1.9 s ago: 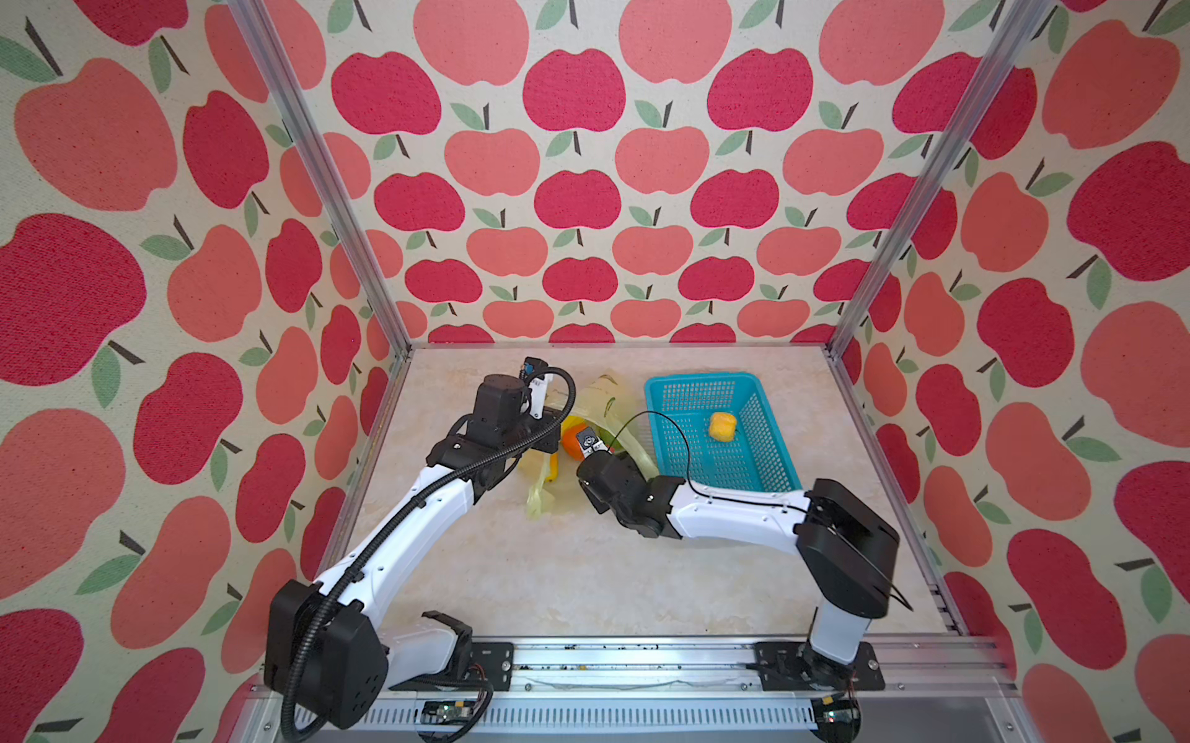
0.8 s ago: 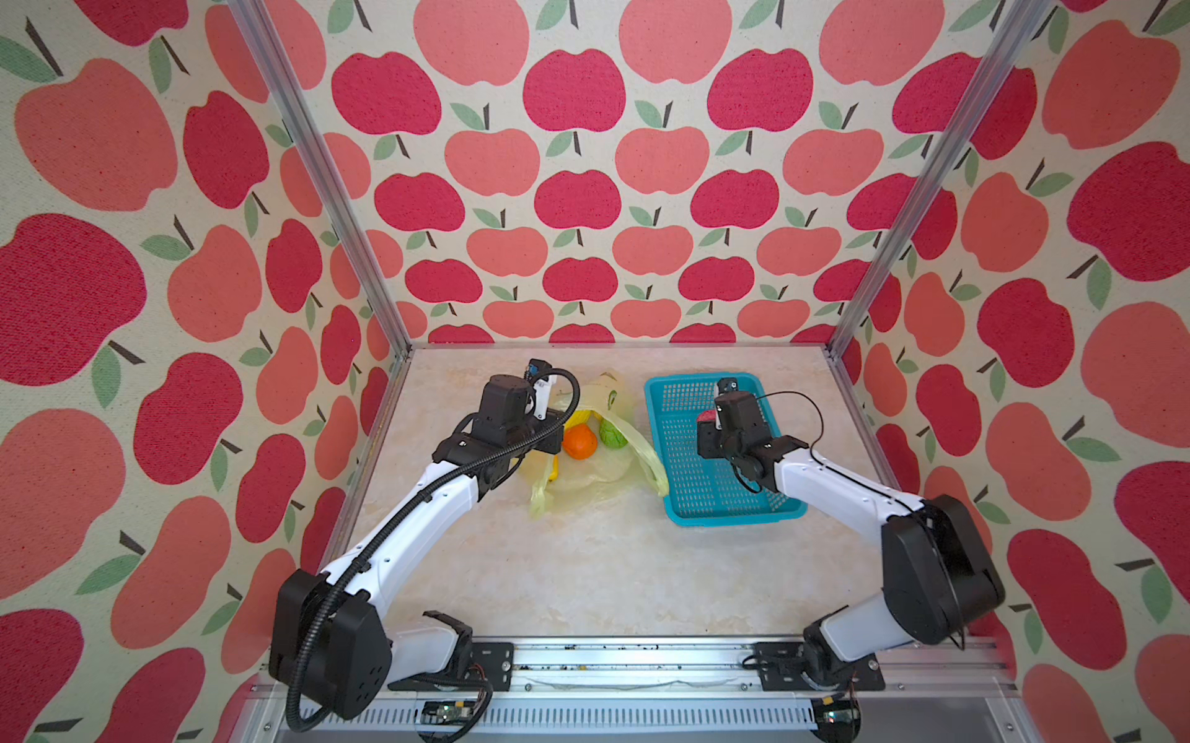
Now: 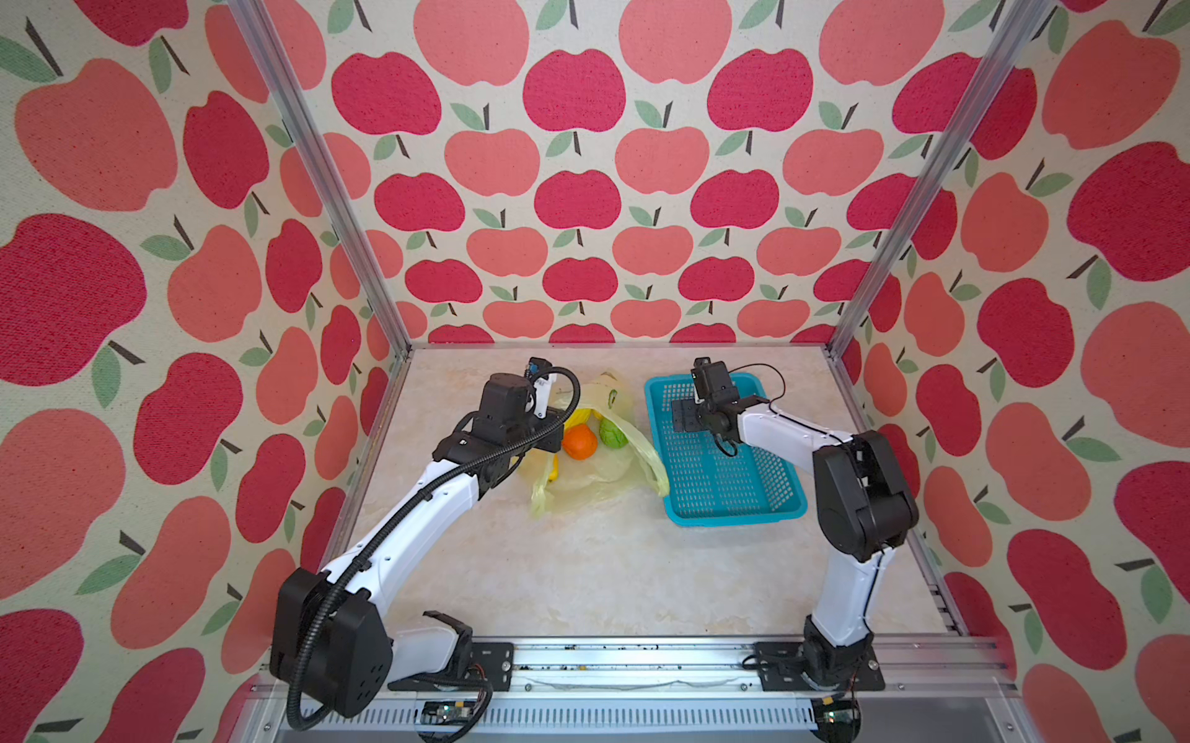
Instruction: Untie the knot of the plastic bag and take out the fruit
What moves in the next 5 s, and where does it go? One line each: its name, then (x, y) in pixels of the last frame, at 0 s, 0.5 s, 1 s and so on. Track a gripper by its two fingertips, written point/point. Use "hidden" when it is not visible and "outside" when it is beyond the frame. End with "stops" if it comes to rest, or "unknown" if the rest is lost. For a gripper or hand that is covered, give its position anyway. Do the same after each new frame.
orange: (580, 442) (580, 442) (580, 442) (578, 443) (576, 445) (571, 457) (597, 469) (717, 433) (741, 439) hidden (734, 448)
right gripper: (671, 411)/(707, 407) (666, 429)/(705, 420) (596, 467)/(626, 449) (561, 470)/(587, 448) (561, 458)/(587, 438) (562, 471)/(584, 449) (585, 483)/(610, 461) (699, 441)/(733, 430) (725, 444)/(757, 437) (720, 443)/(752, 440) (716, 437)/(753, 435)

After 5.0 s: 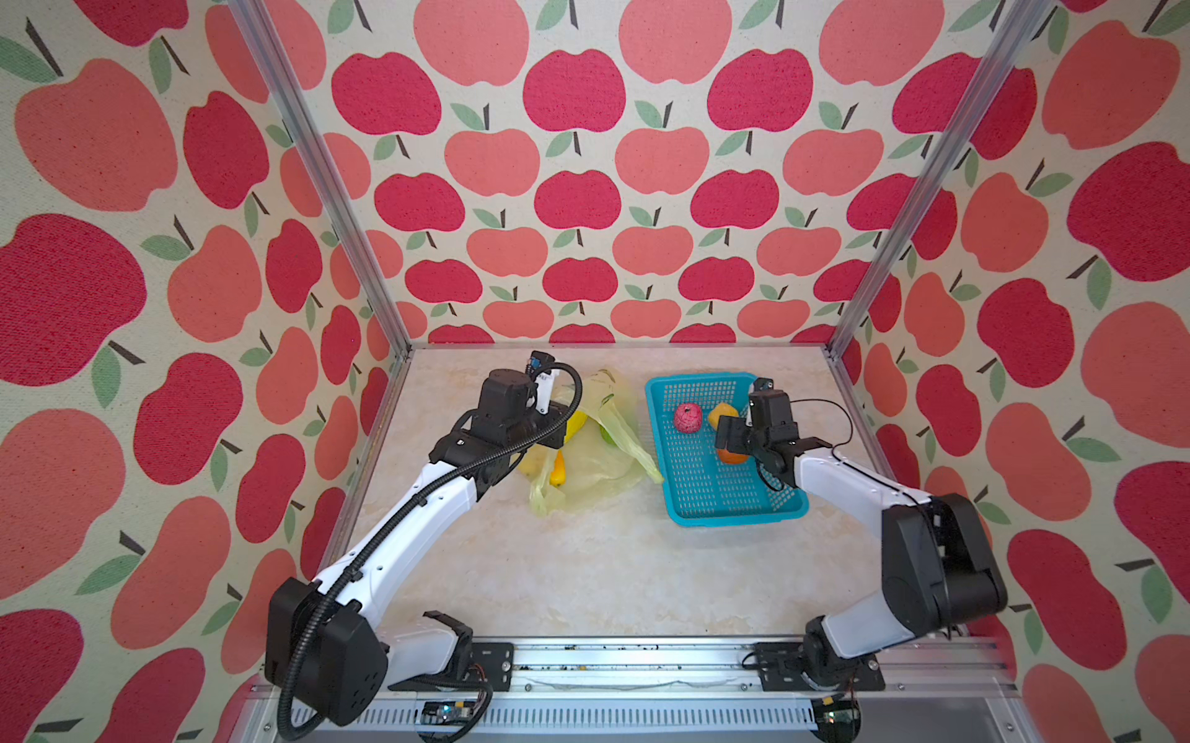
yellow-orange oblong mango: (558, 466) (556, 466) (556, 466) (558, 467) (568, 460) (595, 450) (687, 424) (729, 424) (710, 437) stops
right gripper: (716, 437)/(753, 435) (665, 446)/(704, 433) (572, 499)/(599, 478) (557, 472)/(579, 457) (565, 471)/(585, 457) (589, 466)/(608, 453) (677, 444)/(700, 435) (719, 446)/(744, 438) (701, 448)/(724, 444) (694, 442)/(726, 439) (663, 446)/(697, 436)

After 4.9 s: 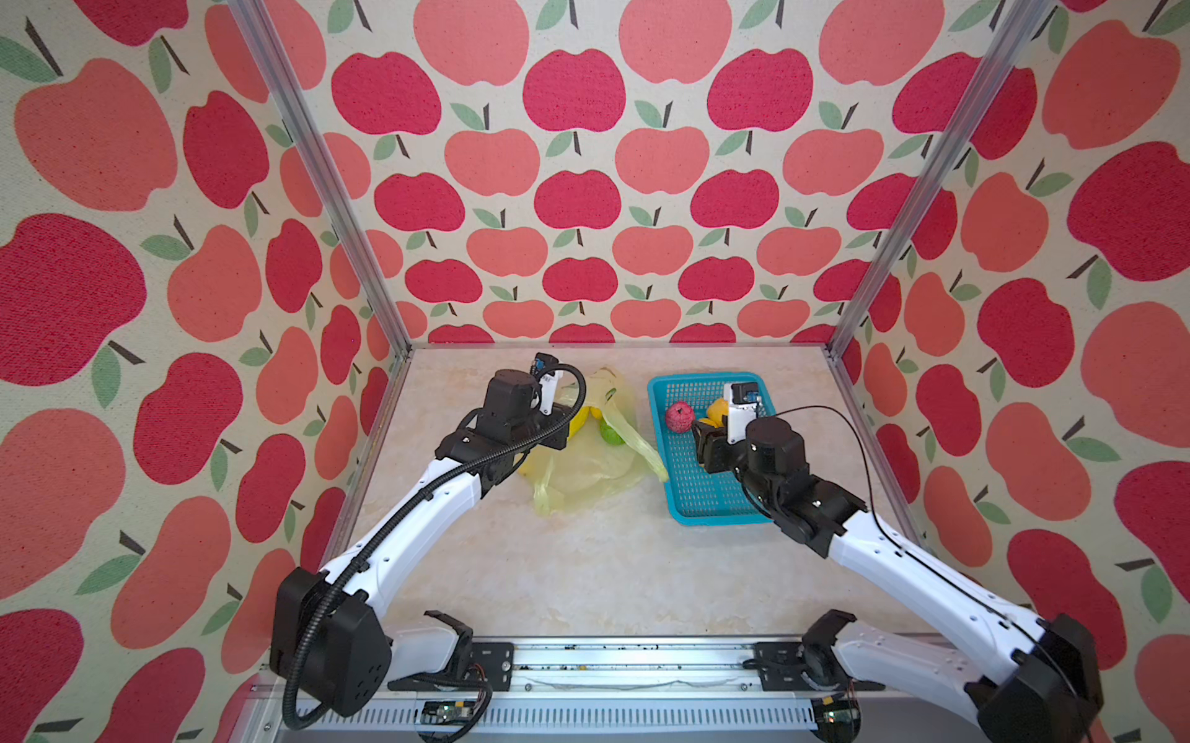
green apple: (612, 431) (612, 431) (612, 431) hidden hidden hidden hidden (592, 450) (675, 437) (738, 445) (735, 461)
right gripper: (692, 427)/(727, 422) (586, 496)/(615, 476) (581, 472)/(609, 454) (581, 449)/(611, 434) (588, 434)/(618, 421) (593, 433)/(622, 421) (590, 446)/(618, 432) (584, 467)/(609, 449) (664, 454)/(694, 442) (727, 458)/(755, 451) (720, 468)/(749, 460)

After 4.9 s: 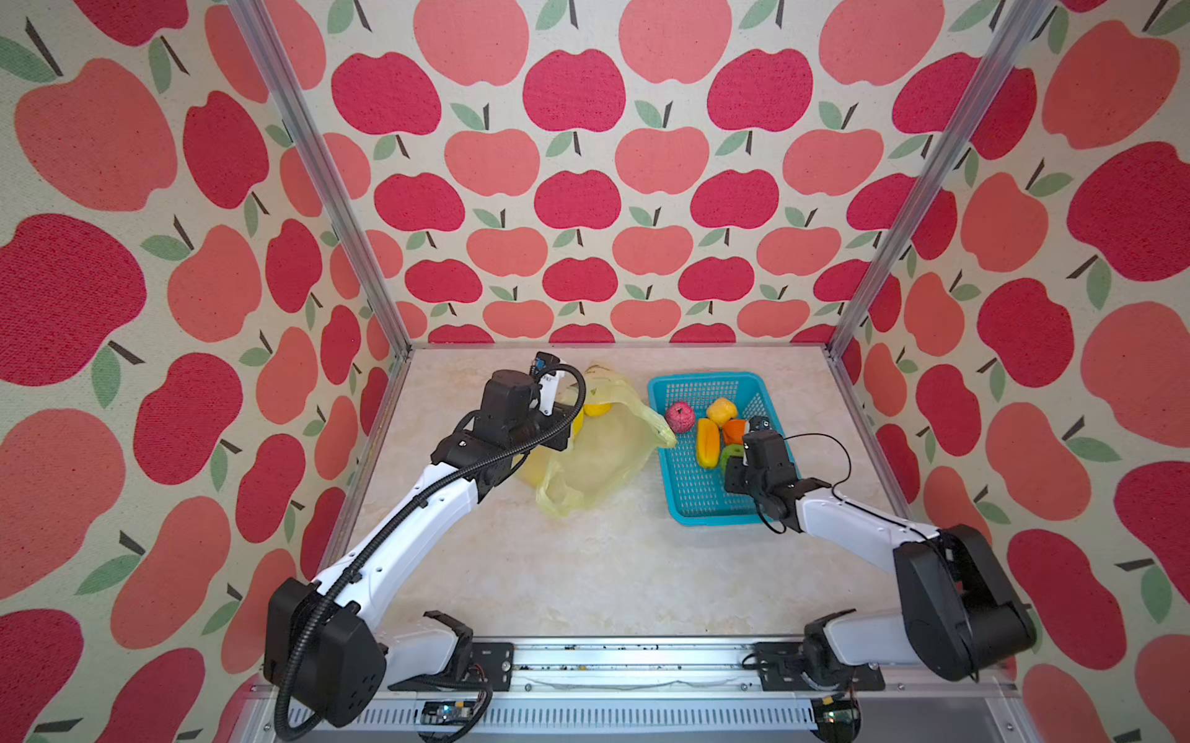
long yellow fruit: (537, 461) (537, 461) (537, 461) (537, 461) (537, 461) (535, 461) hidden hidden (584, 446) (595, 442) (613, 443)
right gripper: (723, 470)/(751, 463) (708, 461)/(741, 452) (693, 452)/(731, 441) (615, 464)/(645, 448) (571, 469)/(595, 448) (566, 468)/(584, 446) (559, 458)/(575, 440) (560, 448)/(576, 435) (582, 453)/(599, 440) (598, 459)/(615, 445) (612, 462)/(632, 447)

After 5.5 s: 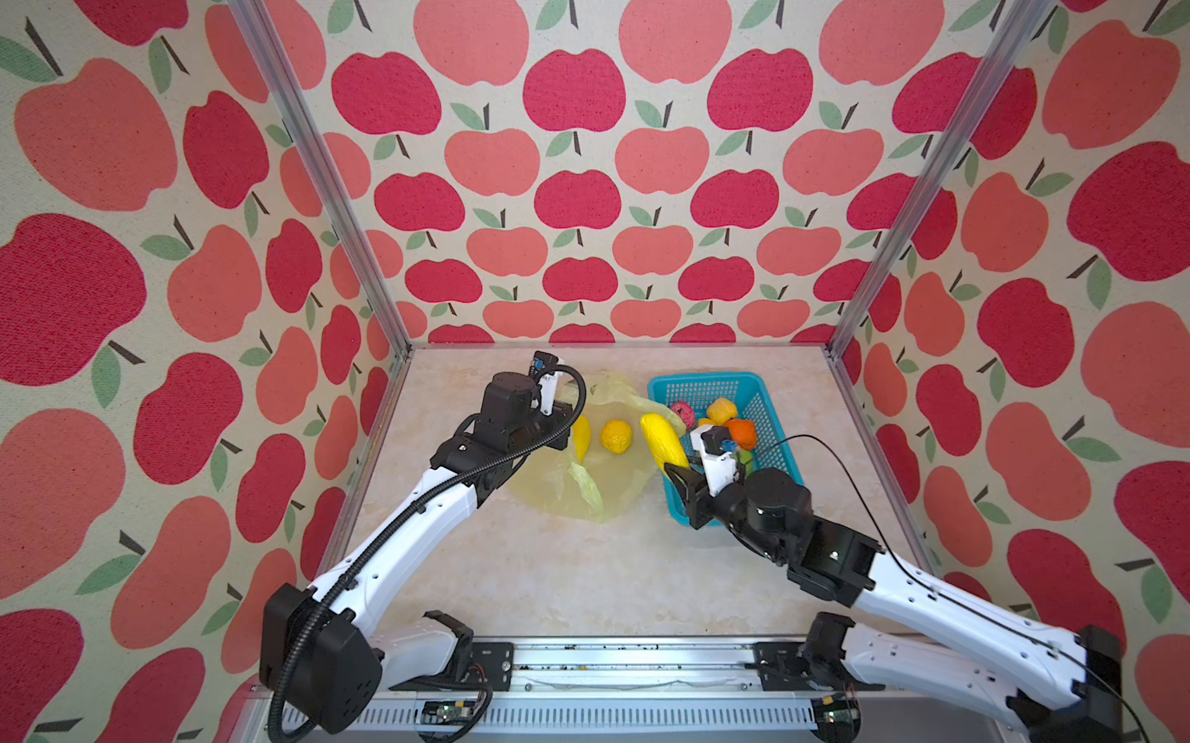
long yellow fruit: (664, 444) (736, 451) (686, 459) stops
right gripper: (664, 468)/(686, 455) (731, 474)/(753, 466) (681, 472)/(703, 464) (670, 465)/(702, 454) (640, 457)/(675, 443) (594, 446)/(623, 432) (599, 442)/(625, 427) (602, 448)/(626, 433) (590, 454)/(617, 437) (564, 480)/(588, 461) (563, 473)/(588, 455)

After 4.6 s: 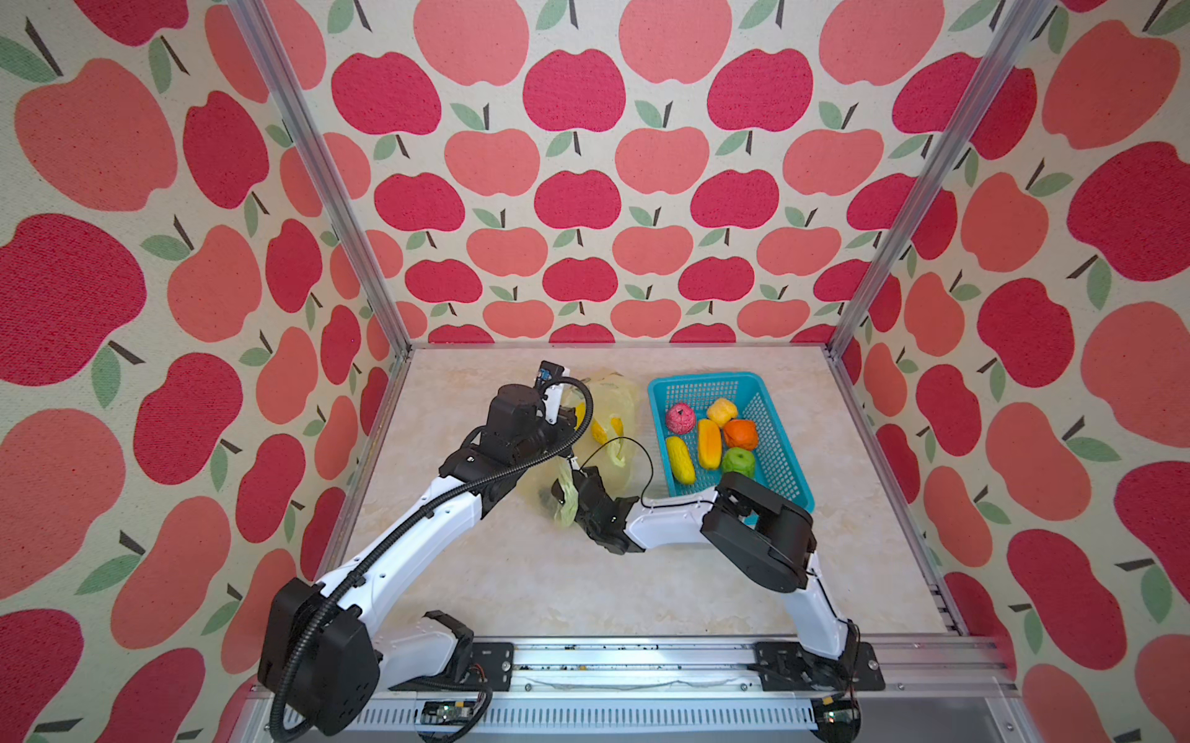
yellow lemon: (615, 425) hidden hidden hidden hidden hidden (622, 459) (678, 464) (721, 474) hidden (714, 489)
right gripper: (554, 490)/(578, 472) (566, 468)/(590, 451) (575, 452)/(600, 435) (582, 443)/(607, 428) (588, 442)/(614, 428) (592, 456)/(617, 443) (606, 470)/(637, 459) (660, 474)/(694, 466) (702, 481)/(732, 475) (693, 477)/(724, 472) (688, 461)/(727, 459)

